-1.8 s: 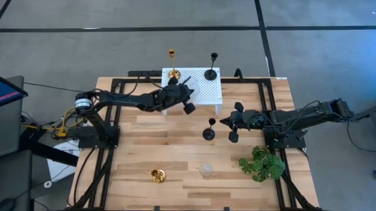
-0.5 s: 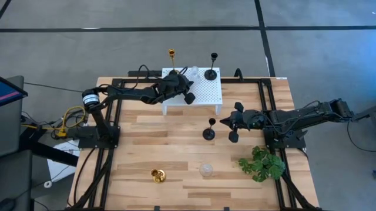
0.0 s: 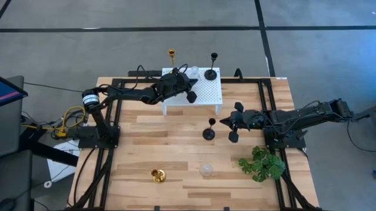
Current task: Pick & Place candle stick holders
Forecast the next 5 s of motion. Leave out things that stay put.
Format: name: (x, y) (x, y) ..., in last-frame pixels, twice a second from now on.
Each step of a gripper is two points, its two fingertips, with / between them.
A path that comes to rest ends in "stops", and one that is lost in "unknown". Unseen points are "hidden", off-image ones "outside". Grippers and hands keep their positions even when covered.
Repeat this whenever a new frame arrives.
robot's left gripper: (198, 80)/(198, 80) (197, 77)/(197, 77) (197, 78)/(197, 78) (196, 93)/(196, 93) (170, 100)/(170, 100) (156, 109)/(156, 109) stops
robot's right gripper: (220, 121)/(220, 121) (220, 121)/(220, 121) (220, 121)/(220, 121) (220, 122)/(220, 122) (220, 120)/(220, 120) (220, 109)/(220, 109) (208, 90)/(208, 90) (197, 76)/(197, 76) (194, 79)/(194, 79) (196, 77)/(196, 77) (194, 73)/(194, 73)

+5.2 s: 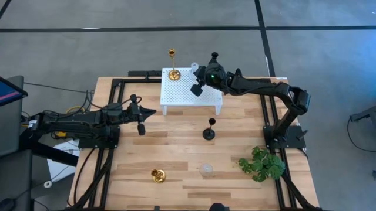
black candlestick holder: (210, 131) (210, 131) (210, 131) (210, 131) (210, 131) (210, 131) (210, 131) (208, 118) (206, 102) (212, 85) (211, 83)
robot's right gripper: (194, 73)/(194, 73) (195, 80)/(195, 80) (204, 85)/(204, 85) (221, 101)/(221, 101) (219, 127)/(219, 127) (211, 129)/(212, 123) (207, 129)/(208, 124) (205, 123)/(205, 123) (204, 98)/(204, 98) (212, 76)/(212, 76) (210, 77)/(210, 77)

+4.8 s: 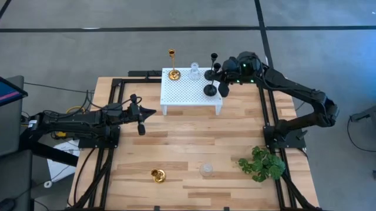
robot's left gripper: (156, 111)/(156, 111) (156, 111)/(156, 111) (156, 111)/(156, 111) (156, 111)/(156, 111) (156, 111)/(156, 111) (156, 111)/(156, 111) (156, 111)/(156, 111) (156, 111)/(156, 112) (159, 117)/(159, 117) stops
robot's right gripper: (211, 76)/(211, 76) (208, 78)/(208, 78) (210, 78)/(210, 78) (210, 80)/(211, 77) (211, 81)/(214, 74) (229, 81)/(232, 73) (237, 102)/(237, 97) (223, 125)/(223, 123) (220, 137)/(220, 137) (220, 145)/(220, 145) (221, 149)/(221, 149)

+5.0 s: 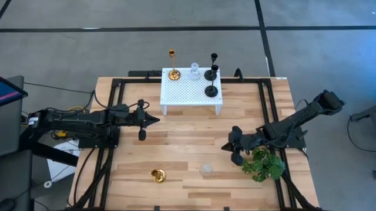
clear glass candlestick holder: (206, 170) (206, 170) (206, 170) (206, 170) (206, 170) (206, 170) (207, 165) (206, 154) (198, 124) (193, 98) (193, 95)
robot's right gripper: (221, 149)/(221, 149) (220, 143)/(220, 143) (221, 150)/(221, 150) (214, 157)/(214, 155) (210, 170)/(208, 160) (207, 176)/(203, 164) (205, 171)/(204, 166) (202, 159)/(202, 154) (189, 121)/(190, 116) (191, 96)/(194, 92) (191, 91)/(194, 87)

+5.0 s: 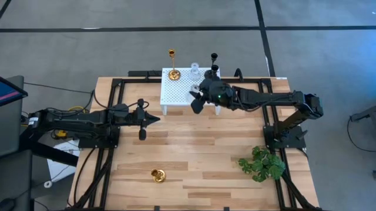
clear glass candlestick holder: (193, 95) (191, 95) (194, 90) (191, 94) (186, 97) (182, 103) (181, 103) (183, 98) (183, 96) (181, 95) (180, 95)
robot's right gripper: (191, 91)/(194, 87) (189, 90)/(192, 87) (191, 86)/(194, 83) (190, 90)/(193, 87) (184, 94)/(187, 90) (178, 97)/(181, 94) (179, 92)/(184, 90) (179, 89)/(183, 87) (179, 87)/(184, 85) (175, 87)/(183, 83) (175, 82)/(181, 78)

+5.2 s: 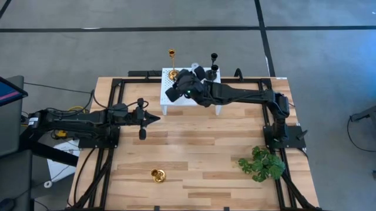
clear glass candlestick holder: (179, 94) (179, 96) (179, 96) (179, 96) (180, 95) (181, 93) (182, 92) (185, 90) (187, 89) stops
robot's left gripper: (160, 118)/(160, 118) (160, 118)/(160, 118) (160, 118)/(160, 118) (164, 117)/(164, 117) (176, 100)/(176, 101) (177, 96)/(177, 96) (178, 93)/(178, 93) (181, 91)/(181, 91) (186, 90)/(186, 90) (181, 81)/(181, 81) (184, 82)/(184, 82)
robot's right gripper: (174, 78)/(180, 73) (180, 89)/(180, 89) (200, 104)/(200, 104) (202, 127)/(202, 127) (208, 133)/(208, 133) (210, 139)/(210, 139) stops

